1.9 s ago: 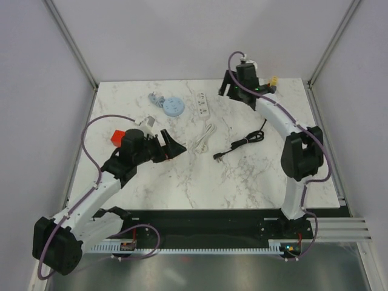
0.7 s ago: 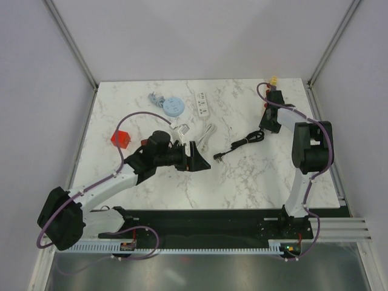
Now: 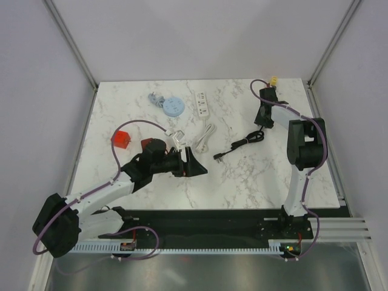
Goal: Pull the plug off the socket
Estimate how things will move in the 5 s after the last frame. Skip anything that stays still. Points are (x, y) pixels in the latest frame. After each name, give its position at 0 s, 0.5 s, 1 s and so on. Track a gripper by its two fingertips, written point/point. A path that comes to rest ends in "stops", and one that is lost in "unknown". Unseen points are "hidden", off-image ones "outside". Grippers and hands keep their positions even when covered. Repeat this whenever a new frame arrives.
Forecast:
beige power strip with red sockets: (269, 99) (265, 110) (261, 132) (261, 132) (261, 132) (261, 132) (261, 132) (261, 132) (261, 132) (262, 132) (266, 132)
yellow plug: (273, 81) (272, 90) (266, 113) (266, 113) (266, 113) (266, 113) (266, 113) (266, 113) (266, 113) hidden hidden
dark grey plug: (273, 89) (271, 98) (266, 121) (266, 121) (266, 121) (266, 121) (266, 121) (266, 121) hidden hidden hidden
robot's left gripper: (195, 170)/(207, 170) (200, 159)/(211, 159) (204, 152)/(216, 152) (219, 147)/(229, 146) (242, 148)/(245, 148) (257, 142)/(257, 142) stops
robot's right gripper: (260, 125)/(265, 127) (260, 138)/(260, 138) (256, 164)/(257, 165) (263, 138)/(278, 144) (265, 137)/(271, 140) (265, 138)/(270, 140) (264, 137)/(269, 139) (263, 138)/(267, 139) (262, 139)/(266, 141) (262, 139)/(266, 139) (262, 137)/(265, 138)

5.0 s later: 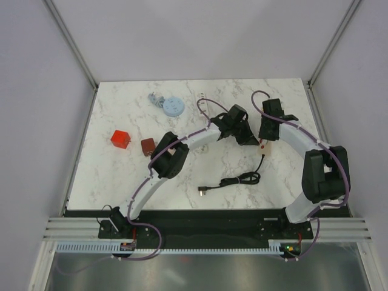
beige power strip with red sockets: (266, 132) (267, 131) (264, 132) (265, 133) (265, 133) (265, 133) (265, 133) (263, 133) (259, 135) stops
robot's left gripper: (258, 144)/(258, 144) (252, 149)/(254, 149) (243, 134)/(254, 131) (251, 134)/(260, 134) (270, 133)/(282, 136) (263, 132)/(275, 135) (261, 138)/(272, 141) (261, 138)/(264, 139) (254, 138)/(257, 139) stops
robot's right gripper: (263, 137)/(266, 137) (265, 136)/(268, 137) (255, 135)/(267, 139) (274, 127)/(289, 134) (293, 131)/(306, 140) (289, 135)/(301, 144) (285, 135)/(297, 144) (276, 139)/(286, 148) (265, 137)/(273, 146) (262, 133)/(267, 141) (259, 132)/(262, 138)

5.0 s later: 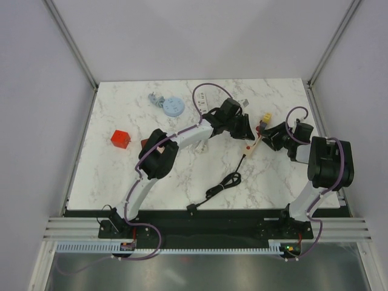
white plug adapter: hidden hidden (251, 137) (254, 136) (251, 139) (242, 132) (215, 141) (186, 169) (181, 170) stops
robot's left gripper: (252, 139)/(254, 139) (252, 139)/(254, 139) (252, 140)/(255, 140) (255, 138)/(258, 138) (251, 141)/(254, 141) (242, 136)/(245, 136) (219, 133)/(222, 134) (186, 167)/(189, 167) (179, 168)/(185, 167) (172, 160)/(188, 159) (207, 135)/(219, 136)
robot's right gripper: (259, 132)/(262, 139) (259, 132)/(261, 137) (259, 134)/(261, 140) (257, 132)/(257, 139) (255, 136)/(256, 141) (256, 140)/(259, 144) stops

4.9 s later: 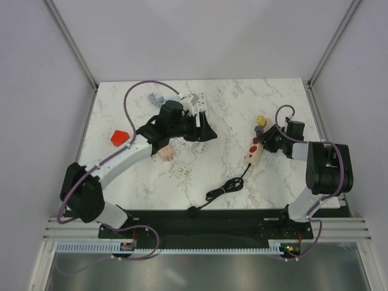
beige power strip with red sockets: (259, 142) (259, 142) (259, 144) (259, 144) (259, 144) (259, 144) (257, 145) (255, 147) (253, 149) (259, 146) (261, 144)
yellow plug: (261, 121) (264, 121) (260, 122) (260, 122) (260, 122) (261, 122) (258, 124) (254, 126) (254, 128) (261, 125) (263, 124)
dark grey plug: (259, 130) (261, 130) (258, 132) (258, 132) (259, 132) (259, 132) (256, 133) (253, 136) (251, 137) (249, 135) (215, 145)
robot's left gripper: (204, 135)/(216, 136) (231, 121)/(243, 123) (240, 123)/(250, 124) (244, 128)/(257, 129) (251, 131)/(263, 132) (258, 132)/(261, 132) (253, 134)/(258, 134) (252, 136)/(257, 136) (249, 138)/(254, 138) (245, 131)/(249, 130) (213, 142)/(218, 142)
robot's right gripper: (255, 140)/(258, 143) (252, 138)/(261, 145) (256, 145)/(259, 148) (255, 144)/(259, 147) (255, 144)/(259, 147) (255, 144)/(259, 147) (254, 146)/(258, 149) (251, 148)/(255, 151) (250, 150)/(253, 153) (258, 145)/(261, 149) (258, 145)/(261, 149)

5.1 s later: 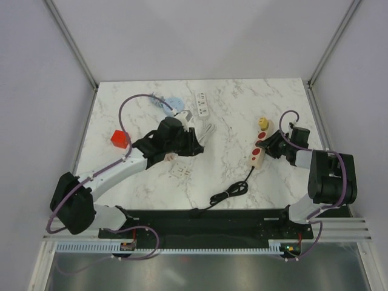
yellow plug: (263, 124) (263, 124) (263, 124) (263, 123) (262, 122) (260, 122) (259, 122) (259, 122) (258, 123) (256, 123) (252, 126)
dark grey plug: (201, 149) (176, 161) hidden (163, 170) (162, 169) (162, 169) (162, 169) hidden hidden hidden hidden
robot's left gripper: (196, 149)/(202, 149) (167, 160)/(173, 159) (160, 167)/(166, 165) (152, 168)/(168, 165) (168, 150)/(183, 148) (212, 127)/(224, 127) (242, 118)/(254, 118) (250, 121)/(262, 120) (255, 122)/(262, 120) (253, 124)/(258, 123) (251, 125)/(255, 124)

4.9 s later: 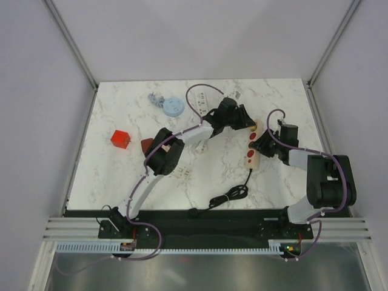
beige power strip with red sockets: (254, 144) (250, 146) (255, 144) (256, 144) (247, 128) (232, 112) (218, 98) (221, 99) stops
yellow plug: (252, 126) (247, 126) (233, 120) (191, 144) (164, 165) (155, 172) (154, 173) hidden hidden (149, 161) (149, 161)
robot's left gripper: (251, 125)/(255, 124) (245, 126)/(249, 125) (232, 121)/(236, 120) (187, 143)/(192, 143) (154, 165)/(159, 164) (150, 173)/(155, 170) (149, 172)/(156, 169) (141, 174)/(159, 165) (148, 168)/(166, 160) (169, 179)/(180, 176) (171, 181)/(180, 182)
robot's right gripper: (251, 146)/(255, 149) (248, 148)/(252, 150) (253, 145)/(257, 148) (253, 145)/(257, 148) (246, 131)/(250, 134) (225, 107)/(228, 110) (215, 99)/(218, 101) (216, 96)/(229, 102) (230, 103)/(247, 107) (238, 154)/(255, 158) (236, 173)/(248, 178)

